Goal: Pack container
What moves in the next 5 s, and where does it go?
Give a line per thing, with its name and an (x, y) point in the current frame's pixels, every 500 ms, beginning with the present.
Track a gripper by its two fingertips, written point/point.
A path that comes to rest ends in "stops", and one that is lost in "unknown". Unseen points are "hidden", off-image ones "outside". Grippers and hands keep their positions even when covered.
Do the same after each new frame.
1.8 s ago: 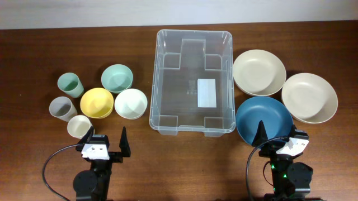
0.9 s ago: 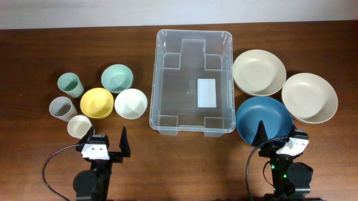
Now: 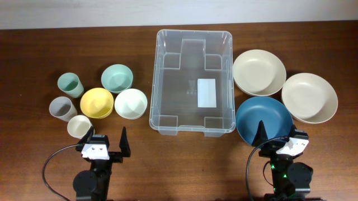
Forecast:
robot's right gripper: (261, 122)/(289, 126) (261, 122)/(289, 126) (261, 122)/(289, 126) (261, 122)/(289, 126) (261, 122)/(289, 126) (261, 122)/(289, 126) (267, 118)/(295, 123) (299, 80)/(331, 92) (309, 54)/(336, 64) (340, 93)/outside (317, 108)/(332, 116)

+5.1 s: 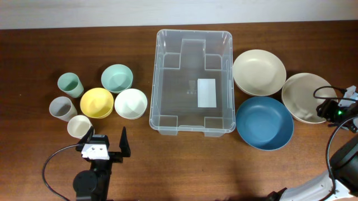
large cream bowl: (309, 98) (309, 98) (311, 99) (321, 86) (331, 72) (305, 66) (256, 65) (207, 64) (192, 75) stops
robot's right gripper: (318, 108)/(330, 115) (325, 108)/(331, 112) (331, 108)/(338, 112) (330, 109)/(330, 109) outside (290, 30)/(290, 30) (222, 35)/(222, 35) (210, 43)/(219, 41) (224, 28)/(240, 25) (295, 47)/(315, 53) (273, 70)/(289, 77)

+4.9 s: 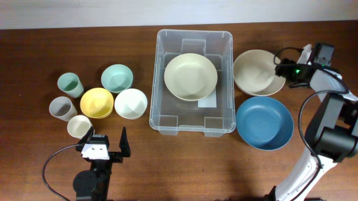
large cream bowl: (260, 73) (262, 69) (283, 37) (199, 59) (192, 74) stops
large blue bowl: (265, 123) (265, 123) (265, 123) (265, 123) (265, 123) (265, 123) (266, 121) (270, 115) (266, 79) (277, 72) (265, 45)
robot's right gripper: (276, 68)/(293, 76) (281, 75)/(281, 75) (308, 37)/(308, 37) (221, 46)/(221, 46) (207, 58)/(225, 50) (267, 57)/(293, 55) (283, 96)/(305, 104) (276, 105)/(292, 110) (286, 85)/(286, 85) (296, 77)/(296, 77) (305, 40)/(305, 40)

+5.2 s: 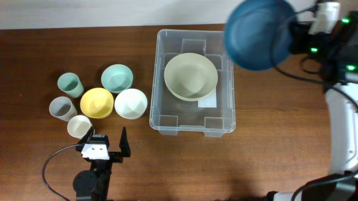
large blue bowl: (261, 34) (195, 64) (192, 74) stops
robot's left gripper: (93, 127)/(123, 127) (93, 127)/(123, 127) (93, 127)/(123, 127) (93, 127)/(123, 127) (91, 125)/(122, 125) (52, 135)/(84, 119) (6, 95)/(45, 77) (51, 70)/(81, 64) (63, 72)/(89, 67) (72, 78)/(90, 75) (71, 79)/(85, 76)
robot's right gripper: (285, 25)/(285, 25) (213, 51)/(216, 49) (230, 32)/(257, 26) (310, 41)/(342, 47) (328, 48)/outside stops

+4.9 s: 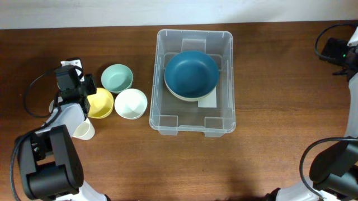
green cup: (70, 85) (70, 85) (69, 85) hidden (174, 67) (206, 98) (209, 105) (210, 108) stops
robot's left gripper: (71, 79)/(86, 75) (75, 78)/(81, 77) (72, 70)/(72, 70) (103, 40)/(103, 40) (186, 64)/(186, 64) (214, 100)/(214, 100) (215, 104)/(215, 104) (217, 104)/(221, 115) (187, 56)/(205, 78) (51, 70)/(80, 57) (50, 101)/(70, 81)

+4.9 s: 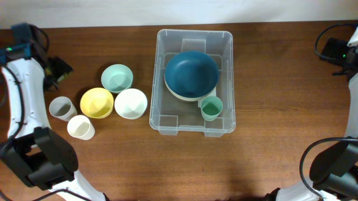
grey cup: (63, 109) (63, 109) (62, 110) (78, 48) (191, 87) (211, 100) (211, 103) (211, 105) stops
robot's left gripper: (43, 97)/(64, 76) (66, 108)/(77, 95) (67, 101)/(67, 101) (88, 43)/(88, 43) (190, 86)/(190, 86) (214, 104)/(214, 105) (213, 103)/(213, 103) (209, 93)/(215, 111) (141, 57)/(164, 65) (73, 101)/(88, 80) (75, 124)/(78, 103)

